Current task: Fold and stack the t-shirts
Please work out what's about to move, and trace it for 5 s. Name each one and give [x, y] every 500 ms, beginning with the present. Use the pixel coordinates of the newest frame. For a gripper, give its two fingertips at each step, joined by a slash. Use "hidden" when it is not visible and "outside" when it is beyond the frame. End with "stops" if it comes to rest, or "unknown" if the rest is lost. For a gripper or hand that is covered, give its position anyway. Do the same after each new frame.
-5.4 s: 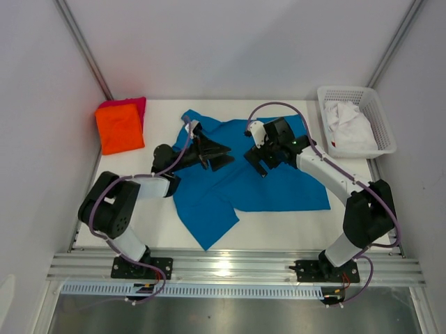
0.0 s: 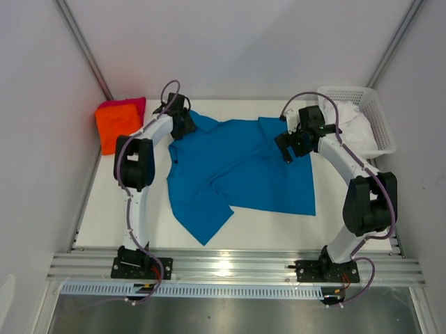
robot's left gripper: [184, 138]/[195, 132] [196, 113]/[211, 111] [192, 125]/[206, 119] [203, 135]/[203, 135] [195, 132]/[195, 132] [182, 125]/[200, 119] [185, 132]/[200, 125] [181, 140]/[192, 130] [176, 123]/[190, 116] [164, 132]/[174, 121] [178, 131]/[190, 120]
robot's right gripper: [285, 159]/[304, 148] [277, 134]/[294, 128] [274, 134]/[291, 130] [281, 137]/[281, 137] [283, 135]/[283, 135] [279, 131]/[294, 125] [278, 132]/[293, 126] [276, 134]/[291, 128] [275, 134]/[290, 128] stops

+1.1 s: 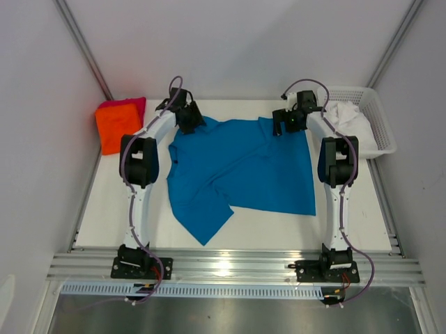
robot's left gripper: [196, 132]/[206, 126] [202, 136]/[202, 136] [193, 125]/[193, 125] [183, 127]/[201, 121] [183, 135]/[199, 126] [181, 140]/[193, 130] [174, 116]/[187, 109] [165, 129]/[176, 117] [183, 133]/[196, 122] [187, 128]/[187, 128] [191, 131]/[191, 131]
robot's right gripper: [274, 135]/[290, 131] [281, 138]/[281, 138] [285, 131]/[285, 131] [278, 131]/[294, 125] [277, 132]/[292, 126] [276, 134]/[291, 128] [274, 134]/[289, 128] [274, 135]/[289, 128] [272, 135]/[287, 129] [272, 133]/[287, 127] [280, 140]/[295, 133]

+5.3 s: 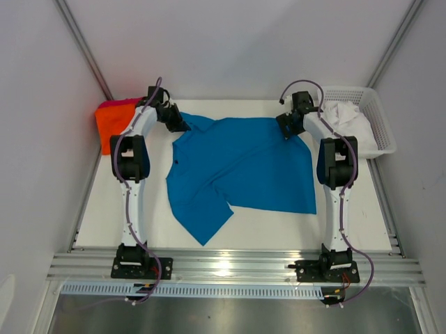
robot's left gripper: [191, 130]/[191, 130] [186, 128]/[186, 128] [183, 120]/[183, 120] [171, 129]/[190, 124] [234, 147]/[254, 163] [171, 187]/[191, 200] [196, 222]/[208, 244] [191, 218]/[199, 240] [188, 215]/[188, 215] [193, 203]/[193, 203] [201, 215]/[215, 235]
robot's right gripper: [287, 138]/[302, 130] [291, 136]/[291, 136] [295, 139]/[295, 139] [286, 145]/[302, 136] [281, 166]/[293, 149] [301, 194]/[312, 176] [305, 210]/[313, 190] [305, 216]/[312, 196] [305, 215]/[313, 195] [297, 221]/[302, 199] [294, 219]/[300, 198]

